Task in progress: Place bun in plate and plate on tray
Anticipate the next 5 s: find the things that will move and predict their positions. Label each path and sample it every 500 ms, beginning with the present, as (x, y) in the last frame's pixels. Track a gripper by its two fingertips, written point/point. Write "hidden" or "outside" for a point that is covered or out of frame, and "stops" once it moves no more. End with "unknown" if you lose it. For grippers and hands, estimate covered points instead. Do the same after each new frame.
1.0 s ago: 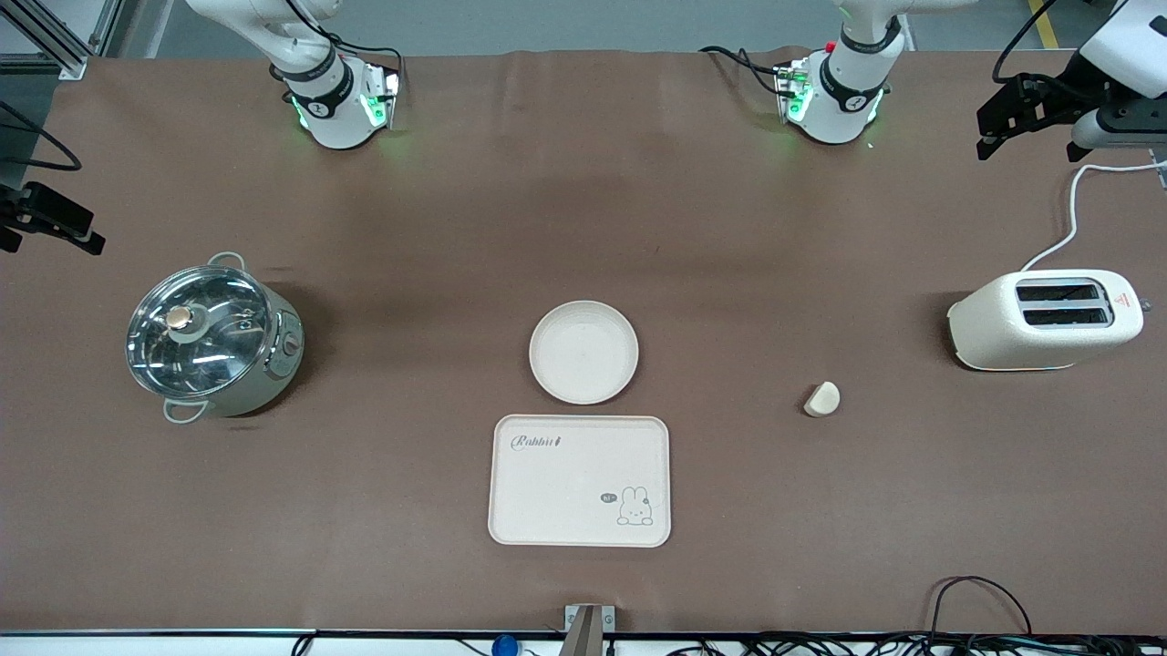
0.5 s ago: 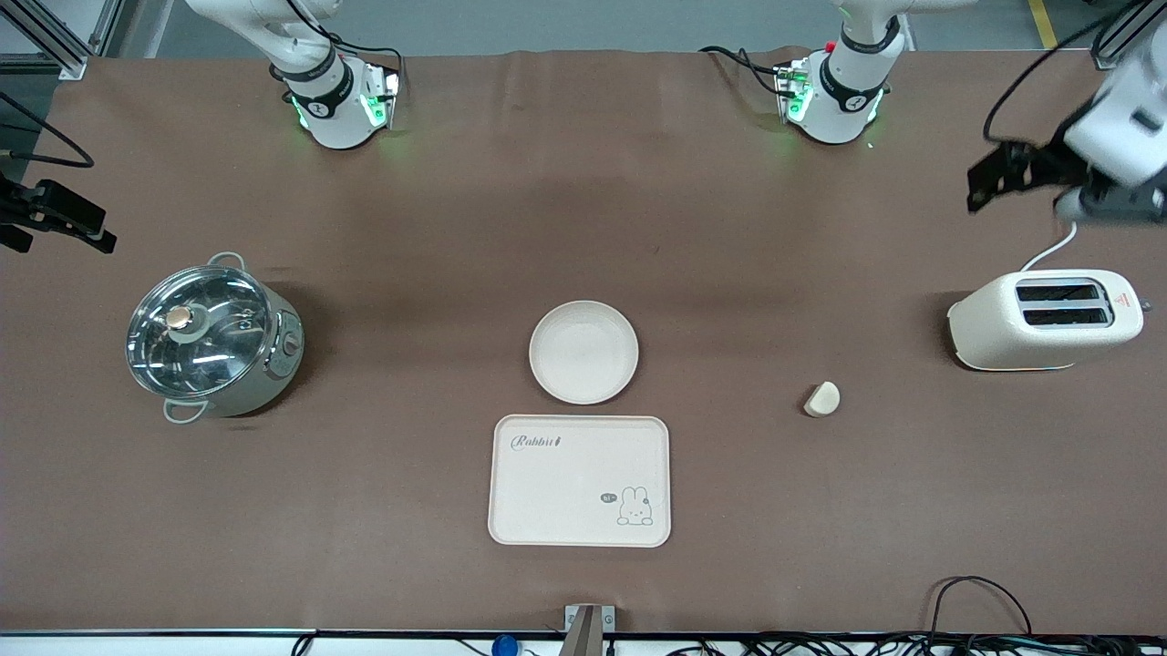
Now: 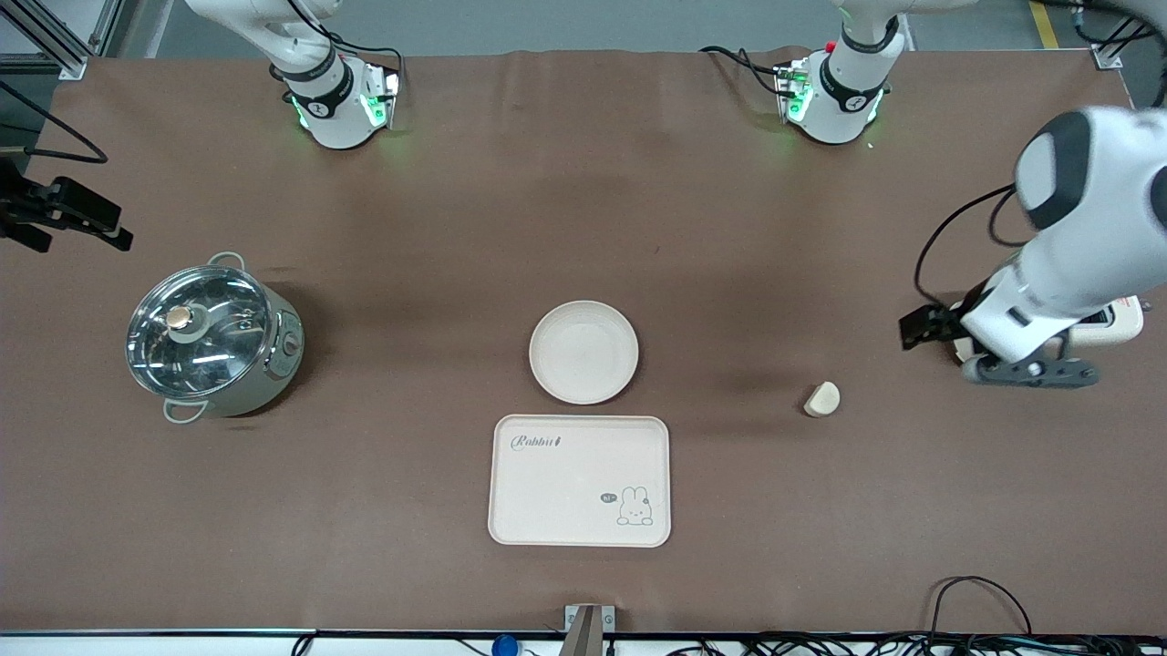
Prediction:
small white bun: (822, 399) (822, 399) (815, 400) (805, 402) (774, 397) (665, 368) hidden hidden (600, 361) (591, 395) (582, 430)
round cream plate: (583, 352) (583, 352) (583, 352) (583, 352) (583, 352) (583, 352) (583, 352) (587, 353) (587, 368) (578, 401) (569, 435)
robot's left gripper: (908, 344)/(972, 348) (831, 376)/(885, 385) (808, 386)/(851, 397) (811, 392)/(830, 397) (777, 391)/(783, 392) (663, 357)/(667, 357) (583, 341)/(605, 339) (600, 367)/(650, 358) (821, 366)/(886, 353) (964, 236)/(1047, 226) (983, 187)/(1067, 179)
robot's right gripper: (51, 246)/(127, 244) (178, 282)/(236, 279) (325, 339)/(374, 341) (433, 347)/(477, 353) (491, 326)/(534, 330) (510, 337)/(541, 341) (519, 341)/(539, 345) (535, 344)/(539, 345) (547, 346)/(549, 346) (552, 367)/(554, 368) (517, 417)/(519, 418)

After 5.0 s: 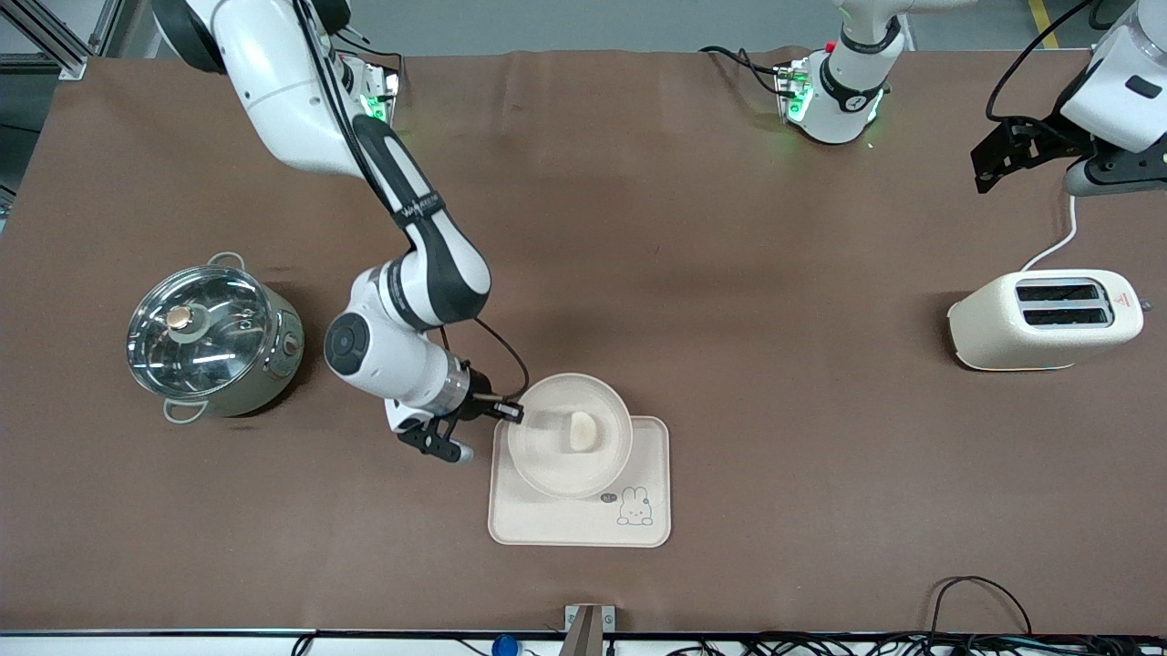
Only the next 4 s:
small white bun: (582, 430) (584, 451) (585, 466) stops
round cream plate: (569, 436) (572, 456) (574, 472) stops
robot's left gripper: (983, 186)/(1067, 179) (970, 203)/(1051, 199) (968, 206)/(1049, 203) (968, 207)/(1049, 203) (961, 210)/(1041, 208) stops
robot's right gripper: (517, 418)/(519, 418) (528, 447)/(530, 447) (517, 455)/(525, 457) (490, 461)/(528, 475) (422, 462)/(466, 476) (209, 390)/(270, 390) (126, 300)/(196, 301) (30, 211)/(102, 214) (43, 185)/(114, 186)

